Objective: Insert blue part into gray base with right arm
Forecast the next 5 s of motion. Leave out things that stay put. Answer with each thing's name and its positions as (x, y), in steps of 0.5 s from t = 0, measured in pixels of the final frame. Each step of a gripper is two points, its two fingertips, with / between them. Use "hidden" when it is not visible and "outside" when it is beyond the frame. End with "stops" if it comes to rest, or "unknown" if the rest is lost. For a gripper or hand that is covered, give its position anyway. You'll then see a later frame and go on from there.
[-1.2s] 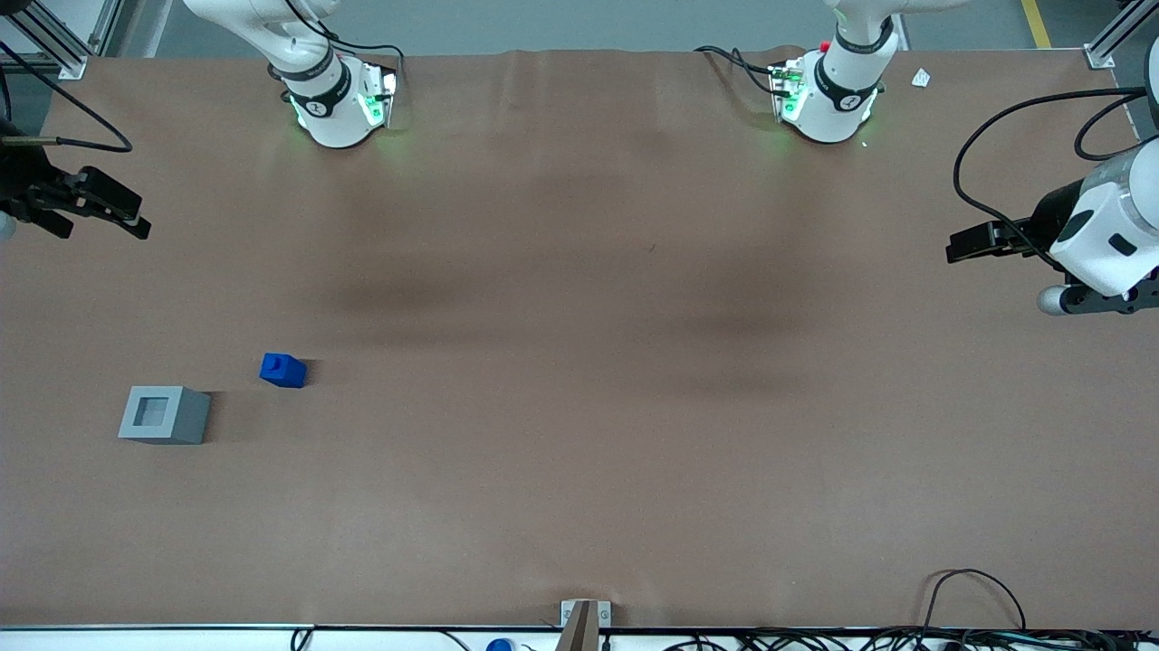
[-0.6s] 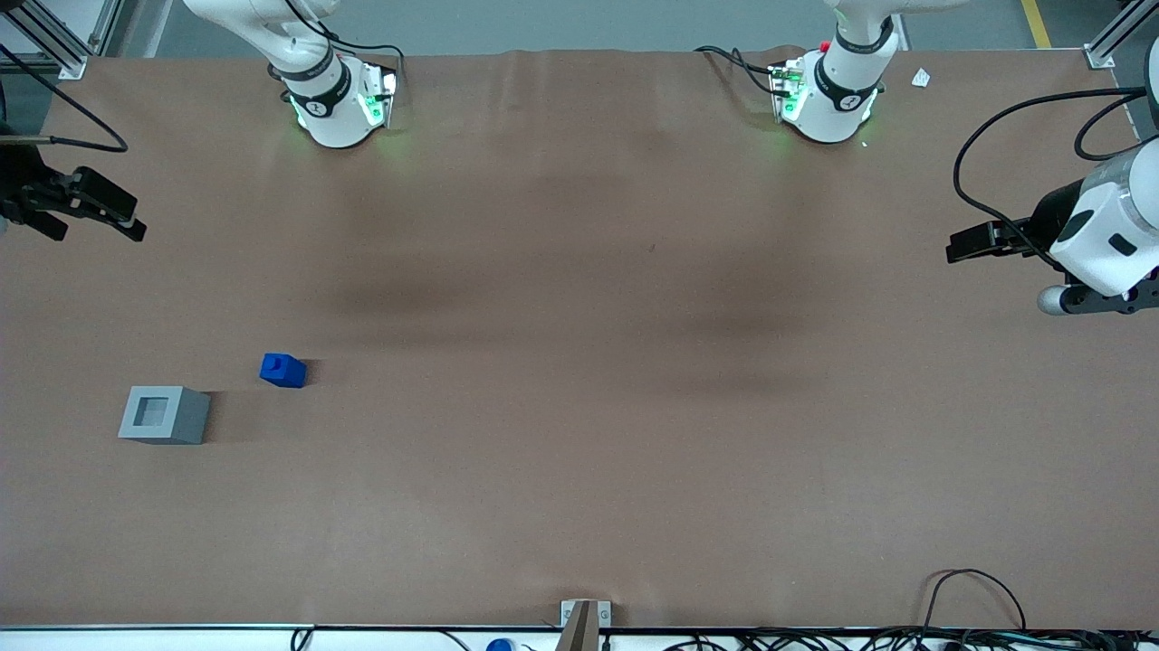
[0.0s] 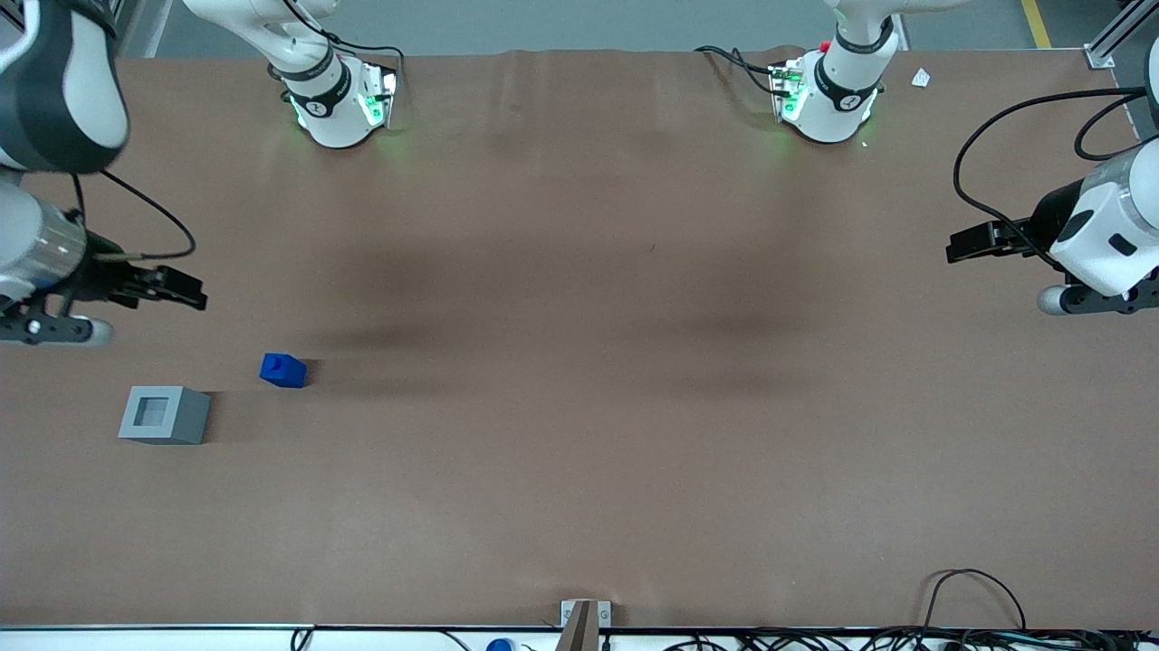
blue part: (282, 371) (282, 371) (282, 371) (282, 371) (282, 372) (230, 385) (165, 392) (136, 401) stops
left gripper: (203, 307)/(205, 297) (234, 328)/(235, 317) (263, 348)/(265, 338) (290, 367)/(292, 356) (290, 372)/(292, 361) (238, 384)/(240, 373) (175, 387)/(176, 376) (145, 394)/(147, 383) stops

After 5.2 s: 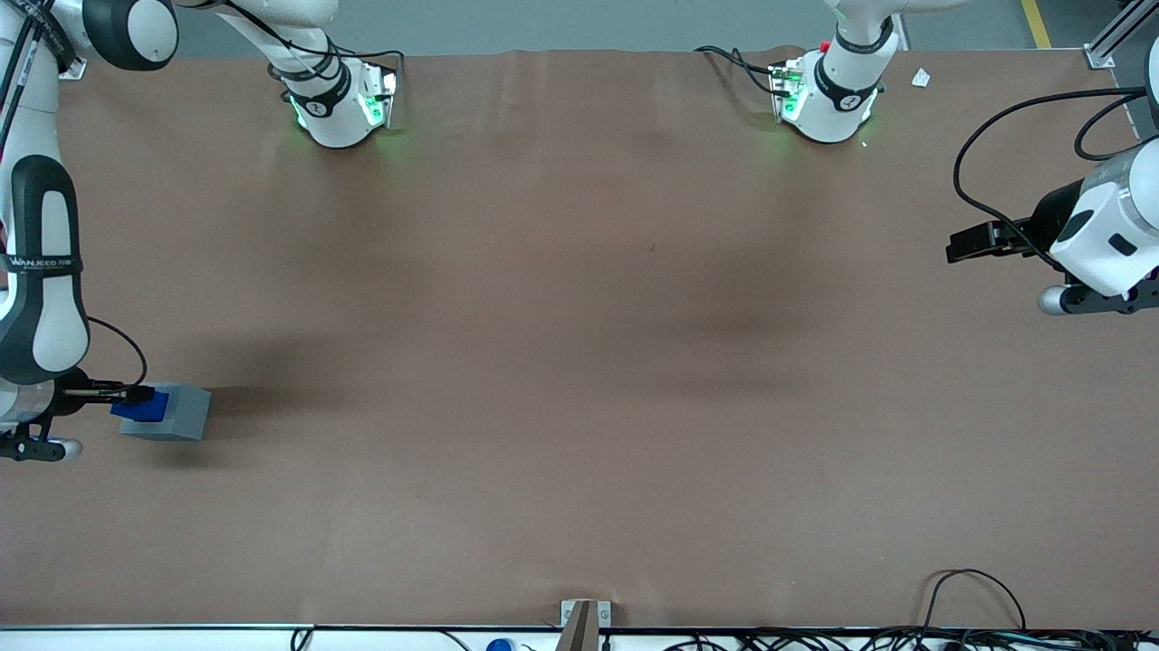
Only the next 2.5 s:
left gripper: (150, 400)/(152, 389) (146, 396)/(148, 385) (142, 393)/(144, 382) (140, 328)/(143, 316) (124, 267)/(128, 254) (117, 239)/(121, 227)

